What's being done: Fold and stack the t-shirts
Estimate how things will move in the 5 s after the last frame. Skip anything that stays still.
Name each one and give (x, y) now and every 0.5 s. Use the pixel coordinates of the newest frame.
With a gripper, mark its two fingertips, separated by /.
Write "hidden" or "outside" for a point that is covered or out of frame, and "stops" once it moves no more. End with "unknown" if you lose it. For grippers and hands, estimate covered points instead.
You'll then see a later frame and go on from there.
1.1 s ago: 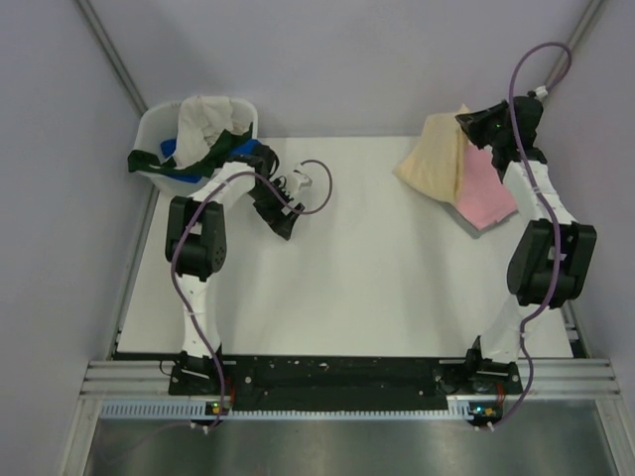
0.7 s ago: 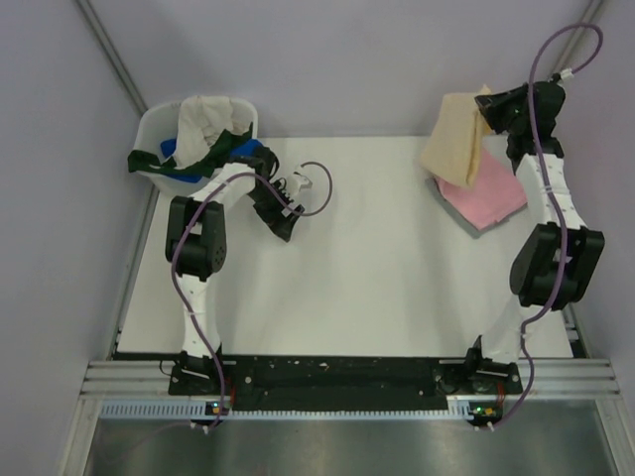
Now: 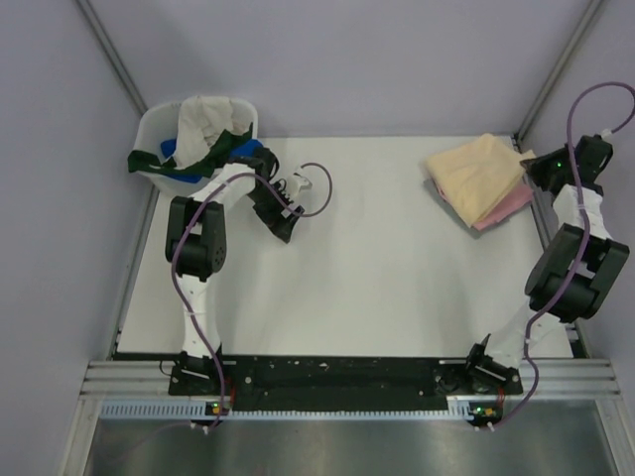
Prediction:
folded pale yellow t-shirt: (477, 177) (480, 180) (482, 181) (483, 181) (486, 180) (488, 179) (489, 180) (489, 180) (486, 193) (485, 199) (485, 199)
folded pink t-shirt: (480, 187) (480, 187) (480, 187) (480, 187) (481, 187) (482, 186) (483, 189) (483, 191) (481, 198) (480, 203) hidden
folded grey t-shirt: (475, 193) (475, 193) (475, 193) (475, 193) (475, 193) (475, 193) (476, 195) (477, 196) (476, 204) stops
robot's right gripper: (524, 164)/(524, 165) (537, 181)/(537, 182) (534, 187)/(550, 196) (506, 169)/(533, 169) (470, 226)/(484, 217) (476, 226)/(481, 222) (480, 221)/(481, 221) (496, 210)/(496, 209) (479, 244)/(479, 244) (462, 266)/(473, 237) (404, 217)/(428, 188)

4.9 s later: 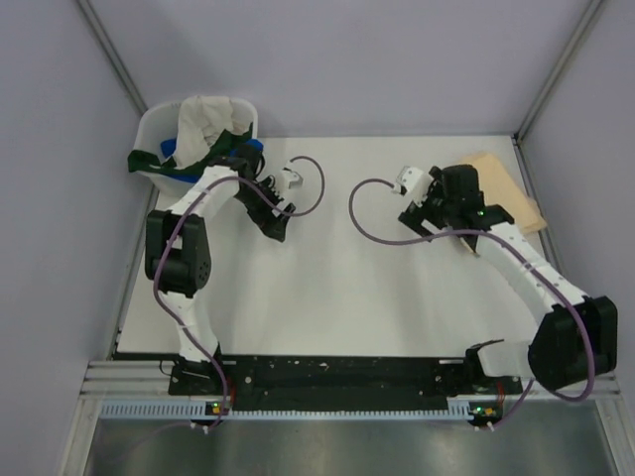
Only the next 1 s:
robot's left gripper: (269, 221)/(284, 239) (235, 222)/(259, 235) (231, 223)/(258, 230)
robot's right gripper: (416, 224)/(437, 194) (415, 224)/(449, 213) (445, 233)/(481, 233)

